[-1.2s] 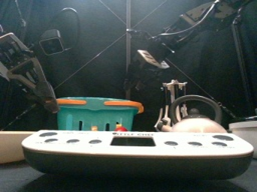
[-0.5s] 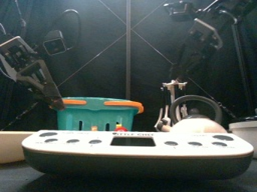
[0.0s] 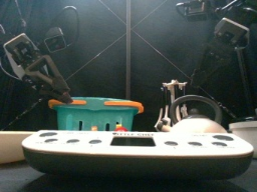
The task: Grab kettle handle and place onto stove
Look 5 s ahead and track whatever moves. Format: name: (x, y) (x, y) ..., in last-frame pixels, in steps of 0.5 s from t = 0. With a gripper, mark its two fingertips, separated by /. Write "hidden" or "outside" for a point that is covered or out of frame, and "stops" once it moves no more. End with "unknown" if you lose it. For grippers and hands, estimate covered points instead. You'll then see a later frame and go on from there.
beige toy kettle: (196, 126) (196, 126) (190, 118) (174, 98) (149, 85) (134, 90) (132, 94) (131, 95) (135, 97) (141, 99) (141, 99)
left gripper: (71, 102)/(65, 103) (73, 94)/(67, 96) (73, 94)/(66, 96) (72, 95)/(66, 97) (72, 96)/(65, 97) (71, 96)/(65, 98) stops
right gripper: (192, 84)/(196, 87) (199, 104)/(194, 106) (193, 97)/(191, 98) (179, 71)/(181, 74) (158, 52)/(161, 56) (144, 57)/(147, 61) (141, 63)/(143, 66) (139, 64)/(142, 67) (141, 63)/(142, 67) (143, 59)/(140, 68) (142, 55)/(136, 66)

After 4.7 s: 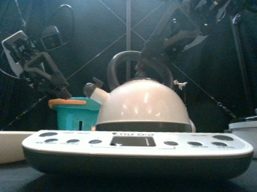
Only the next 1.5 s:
right gripper: (143, 56)/(137, 68) (141, 55)/(135, 65) (137, 54)/(133, 63) (134, 53)/(131, 62)

